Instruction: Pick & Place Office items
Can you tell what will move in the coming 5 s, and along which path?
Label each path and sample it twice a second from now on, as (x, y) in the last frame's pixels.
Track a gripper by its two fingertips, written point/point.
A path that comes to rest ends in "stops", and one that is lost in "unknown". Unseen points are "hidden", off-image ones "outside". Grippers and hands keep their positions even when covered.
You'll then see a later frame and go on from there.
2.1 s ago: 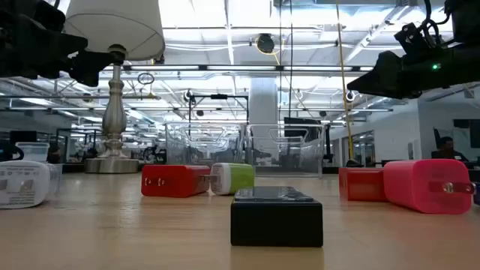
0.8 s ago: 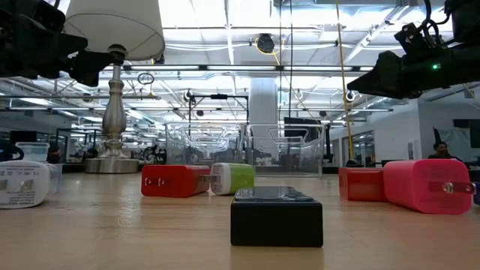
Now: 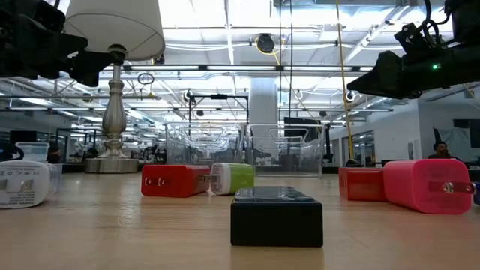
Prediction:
robot's right gripper: (353, 97)/(363, 99) (353, 97)/(363, 99) (353, 97)/(363, 99) (350, 84)/(355, 103) (380, 32)/(362, 56) (383, 20)/(364, 47) (371, 62)/(360, 87) (367, 75)/(355, 89) (423, 68)/(382, 88) outside/(431, 164) outside/(418, 173)

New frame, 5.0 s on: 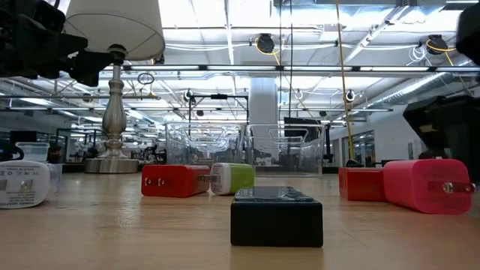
dark blue charger: (478, 194) (465, 197) (467, 198) (466, 196) (461, 191) (461, 190) (458, 180) (455, 168) (451, 155) (411, 107) (353, 83)
red multi-port charger: (367, 184) (340, 183) stops
pink charger: (427, 186) (405, 185) stops
robot's right gripper: outside/(418, 173) (416, 161)/(375, 153) outside/(473, 172) outside (445, 113)/(406, 128) (464, 177)/(424, 170) (478, 192)/(435, 183) (470, 192)/(443, 185) (466, 144)/(438, 146) (420, 108)/(400, 112) (354, 75)/(341, 82)

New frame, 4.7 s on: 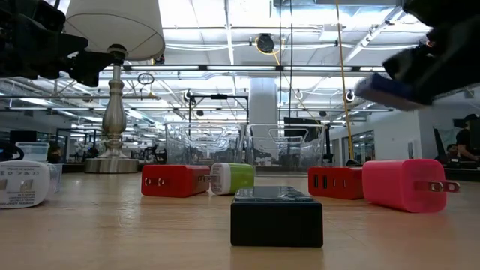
dark blue charger: (391, 93) (328, 76) (284, 70) (285, 94) (285, 118) (286, 137) (285, 137) (284, 157) (283, 170) stops
robot's right gripper: (395, 87)/(377, 93) (334, 75)/(324, 81) (288, 67)/(288, 72) (271, 97)/(274, 100) (282, 128)/(287, 129) (288, 135)/(293, 137) (286, 134)/(291, 135) (286, 133)/(292, 135) (282, 116)/(288, 119) (289, 69)/(289, 77) (338, 52)/(318, 64)

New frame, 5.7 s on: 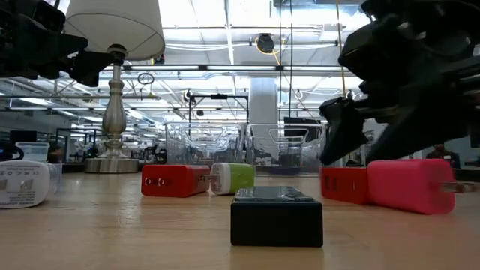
red multi-port charger: (353, 185) (403, 183) (426, 176) (421, 176) (421, 176) (420, 157) (374, 81) (335, 67) (312, 61) (296, 60) (293, 57)
pink charger: (412, 186) (452, 191) stops
robot's left gripper: (113, 57)/(87, 43) (113, 57)/(87, 43) (113, 57)/(87, 43) (113, 57)/(87, 43) (113, 57)/(87, 43) (113, 57)/(87, 43) (113, 57)/(87, 43) (113, 24)/(88, 2) (130, 36)/(108, 9) (194, 39)/(186, 19) (277, 49)/(281, 34)
robot's right gripper: (377, 163)/(334, 161) (418, 156)/(366, 157) (436, 170)/(379, 167) (440, 170)/(386, 168) (431, 169)/(401, 169) (428, 151)/(400, 151) (380, 73)/(363, 78) (340, 71)/(330, 77) (319, 66)/(311, 72) (303, 62)/(297, 68) (303, 62)/(297, 68)

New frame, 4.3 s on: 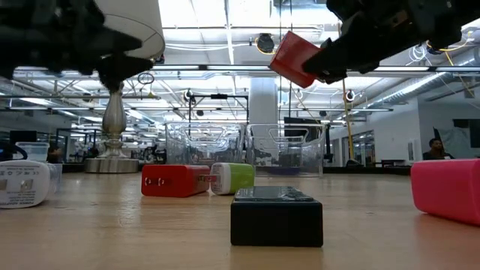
red multi-port charger: (297, 60) (294, 60) (292, 53) (290, 49) (290, 50) (287, 54) (281, 62) (258, 69) (217, 80) (204, 118) (200, 138)
robot's left gripper: (157, 60)/(145, 40) (254, 43)/(255, 27) (284, 49)/(293, 35) (285, 56)/(296, 41) (291, 46)/(295, 39) (286, 45)/(290, 40) (283, 55)/(288, 50) (262, 68)/(266, 64) (214, 79)/(220, 75) (201, 117)/(209, 114) (199, 134)/(208, 130)
robot's right gripper: (305, 61)/(298, 68) (303, 62)/(297, 68) (301, 58)/(296, 64) (300, 50)/(294, 57) (300, 52)/(294, 60) (332, 52)/(320, 64) (357, 36)/(344, 51) (362, 32)/(348, 49) stops

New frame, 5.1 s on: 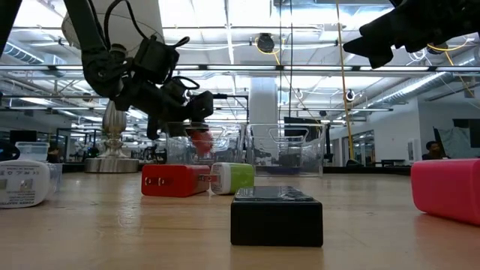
red multi-port charger: (200, 141) (202, 150) (204, 160) (205, 167) stops
pink charger: (455, 191) (455, 191) (455, 191) (455, 191) (455, 191) (455, 191) (455, 191) (455, 191) (455, 187) (453, 182) (449, 179)
robot's left gripper: (199, 134)/(209, 129) (200, 126)/(214, 120) (204, 80)/(214, 70) (182, 57)/(188, 43) (154, 62)/(155, 46) (155, 67)/(153, 48) (154, 66)/(151, 43) stops
robot's right gripper: (360, 31)/(346, 45) (360, 31)/(347, 46) (360, 32)/(347, 48) (360, 32)/(347, 48) (357, 40)/(345, 57) (380, 23)/(348, 46) outside/(392, 1) (461, 43)/(392, 74) outside/(408, 145) (477, 163)/(408, 162) (469, 160)/(411, 158)

